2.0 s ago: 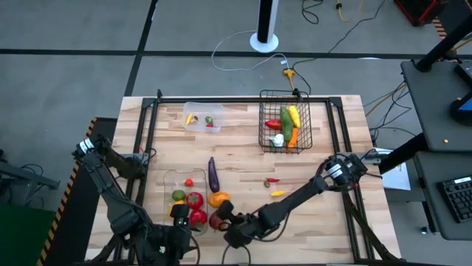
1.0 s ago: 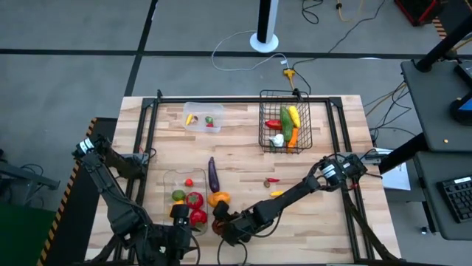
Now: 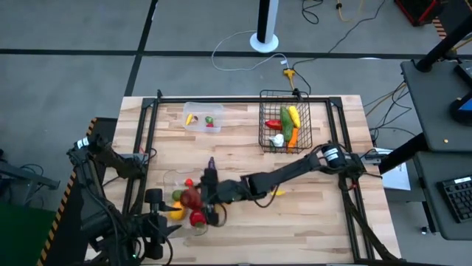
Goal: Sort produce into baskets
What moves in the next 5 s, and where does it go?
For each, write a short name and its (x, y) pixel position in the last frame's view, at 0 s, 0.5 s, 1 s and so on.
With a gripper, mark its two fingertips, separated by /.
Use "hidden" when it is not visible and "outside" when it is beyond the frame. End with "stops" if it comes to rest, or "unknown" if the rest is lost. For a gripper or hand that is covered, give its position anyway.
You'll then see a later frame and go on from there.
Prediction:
dark red apple: (190, 198) (191, 184) (193, 182) (195, 183) (196, 183) (196, 183) (196, 183) (196, 183) (196, 183) (196, 183) hidden
small red strawberry: (189, 183) hidden hidden (178, 185) (177, 185) (177, 185) (177, 185) (177, 185) (177, 185) (177, 185) hidden
robot's left gripper: (181, 210)/(181, 224) (181, 210)/(181, 224) (181, 210)/(181, 223) (182, 210)/(183, 223) (194, 224)/(193, 238) (212, 209)/(210, 222) (217, 207)/(215, 220) (218, 193)/(218, 206) (221, 197)/(220, 210) (224, 195)/(223, 207) (225, 189)/(225, 202)
robot's right gripper: (190, 207)/(190, 191) (190, 190)/(193, 176) (191, 193)/(195, 176) (201, 198)/(203, 180) (232, 207)/(233, 190) (259, 200)/(261, 183) (276, 195)/(279, 180) (278, 189)/(280, 176) (273, 188)/(274, 176) (273, 186)/(273, 180) (273, 180)/(273, 180)

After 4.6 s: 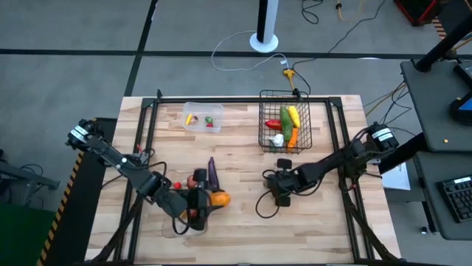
small red chili pepper: hidden hidden (249, 181) (241, 182) (239, 183) (237, 180) (226, 159) hidden hidden hidden hidden
robot's left gripper: (224, 193)/(224, 206) (226, 189)/(225, 201) (231, 179)/(232, 191) (234, 177)/(234, 189) (240, 180)/(240, 190) (240, 183)/(240, 184) (232, 163)/(232, 163) (204, 122)/(204, 122) (200, 115)/(200, 115) stops
robot's right gripper: (272, 185)/(273, 181) (272, 179)/(272, 179) (249, 181)/(249, 181) (239, 181)/(239, 181) (238, 183)/(238, 183) (238, 183)/(238, 182) (242, 173)/(243, 163) stops

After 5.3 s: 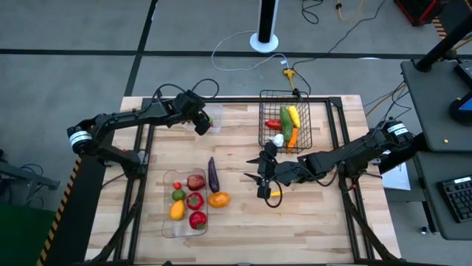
orange oval vegetable: (219, 199) (219, 199) (219, 199) (219, 199) (219, 199) (218, 200) (218, 200) (218, 200) (224, 199) (235, 184) hidden
robot's left gripper: (200, 111)/(203, 115) (213, 133)/(216, 139) (216, 167)/(217, 174) (214, 177)/(215, 185) (212, 177)/(213, 184) (208, 185)/(209, 192) stops
robot's right gripper: (244, 172)/(246, 162) (246, 173)/(248, 163) (247, 174)/(249, 164) (242, 183)/(243, 168) (228, 200)/(228, 181) (225, 210)/(223, 193) (222, 209)/(222, 192) (221, 210)/(221, 193) (221, 210)/(220, 198) (236, 198)/(236, 185) (260, 137)/(266, 127)

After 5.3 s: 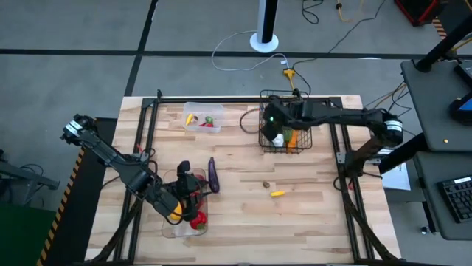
robot's right gripper: (270, 122)/(278, 115) (279, 116)/(288, 109) (280, 118)/(289, 111) (279, 119)/(289, 110) (277, 118)/(288, 109) (271, 122)/(282, 112) (263, 160)/(269, 146) (271, 197)/(270, 183) (269, 193)/(271, 181) (265, 190)/(267, 181) (265, 187)/(265, 184)

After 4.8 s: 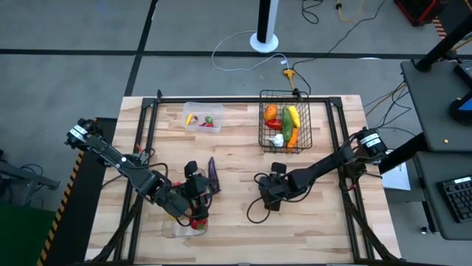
small brown produce piece: hidden (241, 192) (242, 185) (244, 179) (245, 175) (246, 177) (246, 177) (246, 176) (246, 175) (233, 161) hidden
robot's left gripper: (218, 182)/(220, 189) (223, 193)/(223, 201) (231, 193)/(232, 201) (239, 180)/(240, 187) (243, 174)/(245, 183) (243, 168)/(246, 179) (246, 170)/(249, 180) (248, 175)/(248, 175) (248, 174)/(248, 175) (236, 166)/(236, 167) (205, 127)/(205, 128)
robot's right gripper: (265, 189)/(266, 183) (256, 188)/(256, 186) (239, 187)/(239, 185) (244, 179)/(245, 177) (245, 177)/(246, 176) (245, 178)/(245, 176) (245, 177)/(246, 175) (246, 177)/(246, 175) (245, 179)/(247, 173) (246, 175)/(249, 167) (245, 175)/(249, 165)

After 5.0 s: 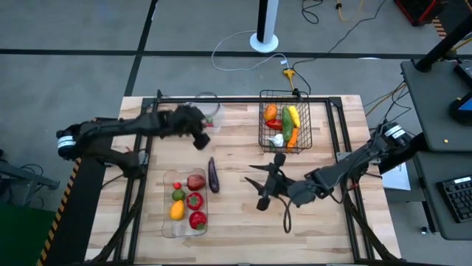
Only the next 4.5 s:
robot's left gripper: (205, 127)/(205, 128) (194, 114)/(194, 115) (197, 111)/(198, 112) (194, 111)/(198, 116) (200, 121)/(204, 127) (206, 152)/(209, 160) (204, 177)/(206, 186) stops
robot's right gripper: (245, 175)/(249, 165) (246, 172)/(250, 162) (247, 174)/(250, 165) (247, 175)/(250, 166) (247, 178)/(250, 169) (262, 190)/(263, 181) (280, 196)/(280, 187) (281, 197)/(281, 189) (281, 197)/(281, 193) (279, 195)/(279, 195)

